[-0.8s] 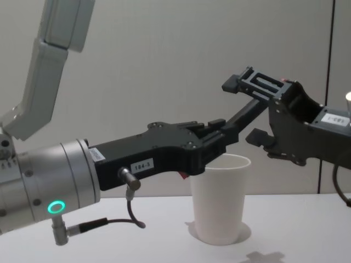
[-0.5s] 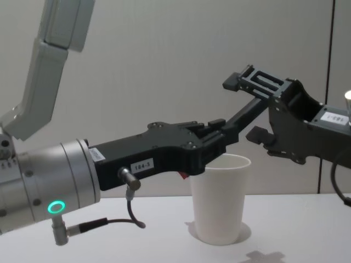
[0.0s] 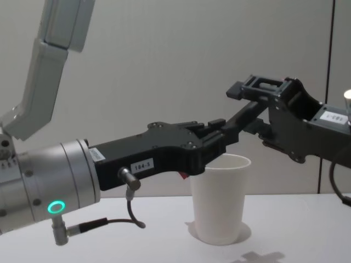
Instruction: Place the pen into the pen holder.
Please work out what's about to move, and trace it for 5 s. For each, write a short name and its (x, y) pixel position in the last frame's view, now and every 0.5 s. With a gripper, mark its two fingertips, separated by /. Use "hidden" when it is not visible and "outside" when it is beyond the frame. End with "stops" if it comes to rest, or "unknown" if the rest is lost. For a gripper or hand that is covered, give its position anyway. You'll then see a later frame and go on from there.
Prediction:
black marker with red ends: (234, 128) (234, 127) (234, 127) (241, 119) (258, 102) (275, 84) (274, 61) (256, 69) (246, 95) (233, 126) (226, 161)
left gripper: (222, 125)/(234, 133) (222, 125)/(234, 133) (215, 124)/(243, 137) (210, 123)/(249, 140) (208, 122)/(250, 141) stops
right gripper: (230, 93)/(247, 127) (237, 104)/(243, 114) (237, 103)/(243, 114) (243, 96)/(250, 107) (259, 78)/(266, 88) (275, 60)/(282, 69) (270, 37)/(279, 41) (247, 49)/(258, 51) (236, 73)/(250, 73) (224, 99)/(238, 100) (211, 122)/(233, 120)

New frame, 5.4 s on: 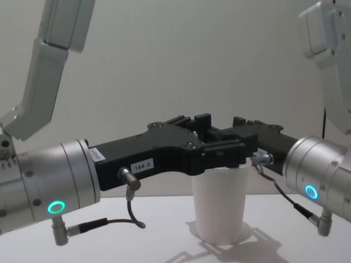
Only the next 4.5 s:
left gripper: (205, 122)/(252, 142) (206, 119)/(253, 141) (206, 123)/(252, 144) (201, 123)/(248, 143) (197, 123)/(244, 142) (193, 123)/(240, 142) (171, 123)/(220, 141) (149, 122)/(199, 139) (127, 118)/(178, 135) (123, 117)/(174, 135)
right gripper: (197, 129)/(239, 124) (200, 125)/(247, 119) (217, 99)/(267, 98) (245, 111)/(295, 108) (273, 124)/(323, 119) (301, 136)/(350, 130) (303, 142)/(350, 135) (304, 145)/(350, 138) stops

